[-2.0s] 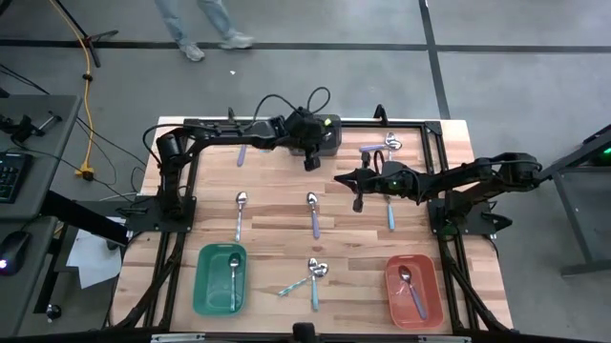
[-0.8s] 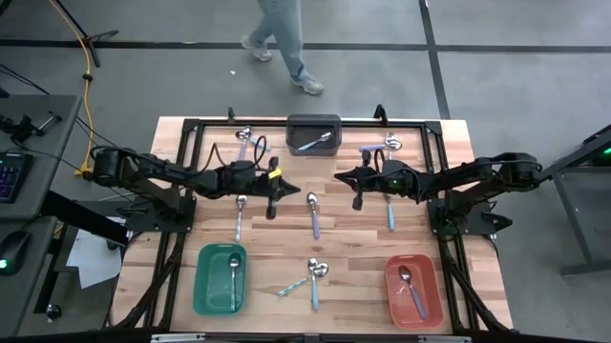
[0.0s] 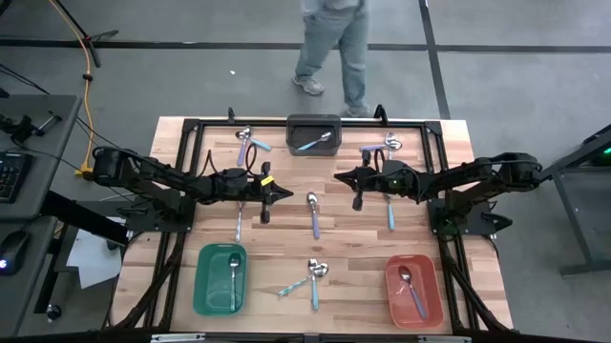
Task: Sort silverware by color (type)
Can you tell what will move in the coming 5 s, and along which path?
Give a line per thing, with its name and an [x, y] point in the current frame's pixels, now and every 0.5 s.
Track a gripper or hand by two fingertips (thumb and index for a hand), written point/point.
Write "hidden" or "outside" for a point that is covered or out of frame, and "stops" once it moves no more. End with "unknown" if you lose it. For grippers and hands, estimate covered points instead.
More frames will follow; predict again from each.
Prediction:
robot's left gripper: [294, 194]/[294, 194] [284, 196]/[284, 196] [281, 196]/[281, 196] [281, 196]/[281, 196] [284, 194]/[284, 194] [282, 188]/[282, 188] stops
robot's right gripper: [334, 176]/[334, 176] [326, 178]/[326, 178] [328, 183]/[328, 183] [340, 179]/[342, 175] [360, 150]/[364, 142] [366, 141]/[368, 134] [368, 150]/[370, 143] [385, 154]/[387, 147] [369, 153]/[370, 153] [358, 142]/[358, 142] [363, 146]/[363, 146]

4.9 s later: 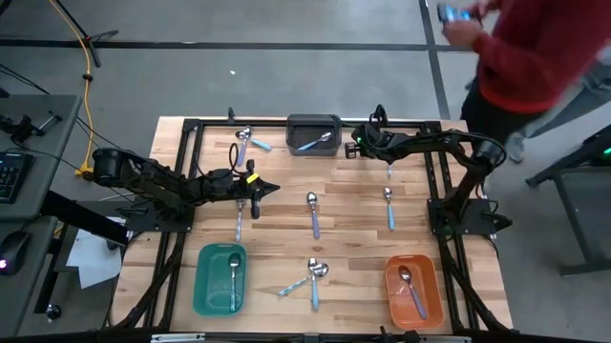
purple-handled spoon: hidden hidden hidden hidden hidden hidden hidden hidden [377, 151] [378, 151] [385, 164]
robot's right gripper: [363, 146]/[363, 146] [365, 144]/[365, 144] [367, 144]/[367, 144] [361, 157]/[361, 157] [367, 163]/[369, 162] [365, 165]/[370, 155] [372, 168]/[374, 158] [370, 167]/[372, 159] [367, 169]/[367, 159] [370, 173]/[370, 163] [368, 171]/[368, 168]

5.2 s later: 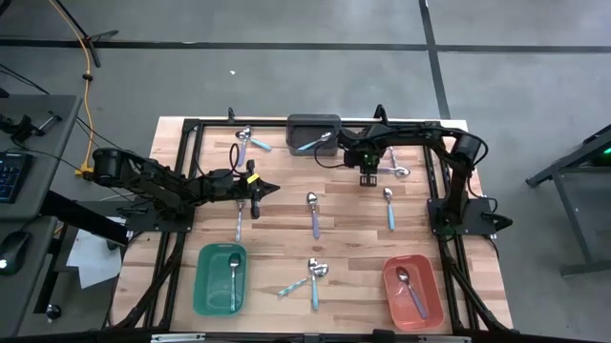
purple-handled spoon: [389, 171] [376, 167] [378, 168] [380, 169] [377, 171] [370, 183] [367, 211] [385, 252] [400, 281] [406, 293] [403, 292]
robot's left gripper: [280, 188]/[280, 188] [280, 188]/[280, 188] [280, 189]/[280, 189] [280, 189]/[280, 189] [280, 189]/[280, 189] [280, 189]/[280, 189] [280, 189]/[280, 189] [280, 189]/[280, 189] [280, 199]/[280, 199] [280, 201]/[280, 201] [278, 190]/[278, 190]
robot's right gripper: [368, 170]/[368, 168] [353, 161]/[353, 160] [375, 171]/[376, 164] [379, 172]/[381, 165] [379, 175]/[379, 173] [365, 177]/[366, 175] [367, 207]/[367, 206] [391, 274]/[392, 272] [400, 292]/[402, 291] [403, 290]/[405, 289] [387, 277]/[389, 275]

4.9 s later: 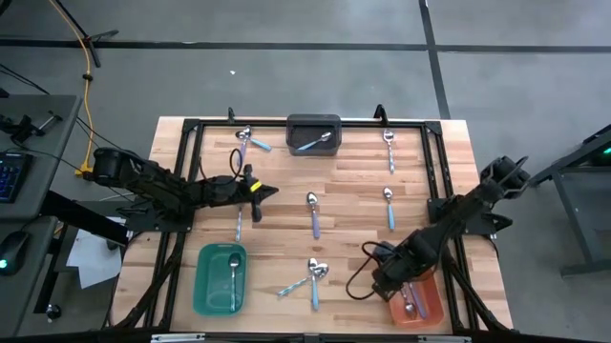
hand on the left: outside outside outside [226, 339]/[224, 325] [228, 335]/[229, 319] [229, 332]/[231, 315] [229, 329]/[234, 312] [229, 332]/[232, 316] [228, 336]/[231, 321] stops
robot's left gripper: [279, 190]/[279, 190] [278, 183]/[278, 183] [272, 166]/[272, 166] [263, 131]/[263, 131] [267, 143]/[267, 146] [267, 141]/[265, 148] [266, 141]/[265, 147] [267, 130]/[266, 137] [260, 136]/[259, 139] [268, 137]/[267, 143] [270, 141]/[269, 149]
robot's right gripper: [391, 282]/[394, 279] [343, 243]/[343, 243] [326, 193]/[326, 193] [340, 162]/[340, 162] [339, 170]/[339, 170] [339, 172]/[339, 172] stops

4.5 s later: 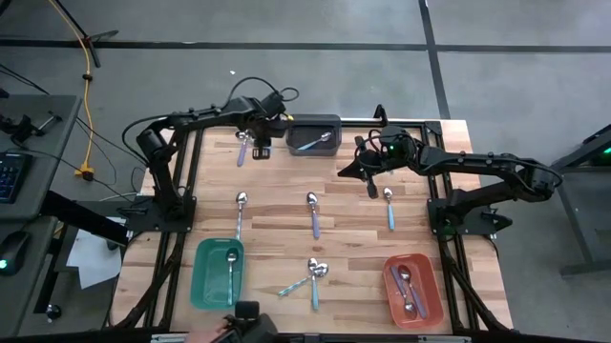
blue-handled spoon: [253, 141] [253, 141] [253, 141] [250, 146] [252, 139] hidden hidden [315, 135] stops
hand on the left: [227, 339]/[229, 326] [228, 336]/[231, 321] [230, 334]/[232, 317] [231, 334]/[234, 319] [230, 340]/[230, 327] [243, 341]/[243, 333] [270, 341]/[274, 330] outside [270, 337]/[272, 321] outside outside
robot's left gripper: [267, 137]/[267, 142] [270, 141]/[269, 150] [266, 142]/[265, 150] [266, 148]/[266, 150] [268, 140]/[268, 142] [287, 117]/[288, 120] [318, 113]/[319, 115] [320, 125]/[321, 127] [318, 124]/[320, 129] [319, 127]/[319, 128] [306, 169]/[306, 169]

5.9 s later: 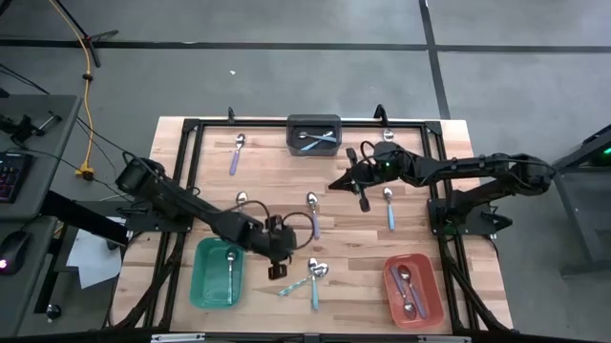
spoon with green patterned handle: [304, 280] [304, 280] [304, 280] [299, 277] [299, 276] [292, 270] [264, 255] [221, 247] [217, 256] [219, 260] [217, 265]
robot's left gripper: [293, 249]/[293, 252] [306, 268]/[306, 277] [305, 272]/[305, 281] [302, 268]/[301, 277] [298, 269]/[298, 278] [293, 267]/[293, 267] [274, 252]/[274, 252] [219, 248]/[220, 249] [216, 258]/[217, 259] [219, 262]/[219, 262] [215, 266]/[215, 266]
robot's right gripper: [329, 187]/[329, 187] [327, 199]/[327, 199] stops

